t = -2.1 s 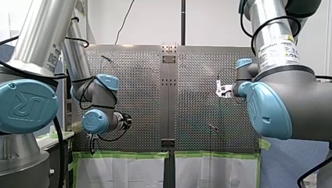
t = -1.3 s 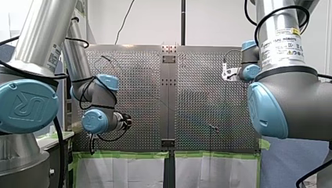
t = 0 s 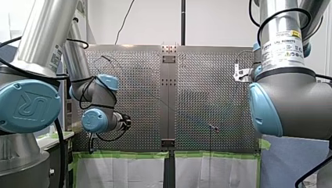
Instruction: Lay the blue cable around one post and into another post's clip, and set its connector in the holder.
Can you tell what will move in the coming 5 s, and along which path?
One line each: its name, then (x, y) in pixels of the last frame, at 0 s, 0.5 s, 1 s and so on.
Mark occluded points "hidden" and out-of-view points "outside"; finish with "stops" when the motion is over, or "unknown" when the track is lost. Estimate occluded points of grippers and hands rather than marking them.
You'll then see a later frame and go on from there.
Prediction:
blue cable with connector: (170, 107) (171, 108) (171, 108) (171, 109) (171, 110) (171, 112) (171, 113) (171, 114) (171, 116) stops

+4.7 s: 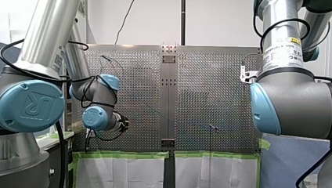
robot's right gripper: (248, 79) (248, 79) (249, 79) (248, 79) (247, 79) (247, 79) (246, 79) (245, 79) (243, 79) (242, 80) (240, 81)

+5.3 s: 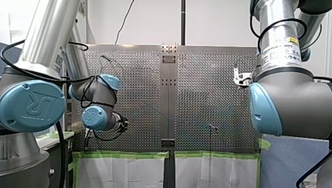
robot's left gripper: (125, 125) (125, 125) (125, 125) (127, 121) (132, 113) (130, 111) (129, 111) stops
robot's right gripper: (241, 83) (239, 85) (236, 87) (227, 89) (217, 87) (208, 90) (198, 97) (189, 105) (193, 112) (191, 113) (187, 106)

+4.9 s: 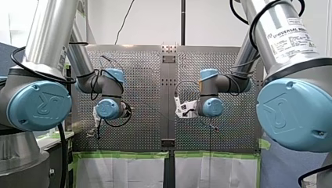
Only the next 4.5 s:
robot's right gripper: (188, 108) (179, 99) (177, 99) (177, 104) stops

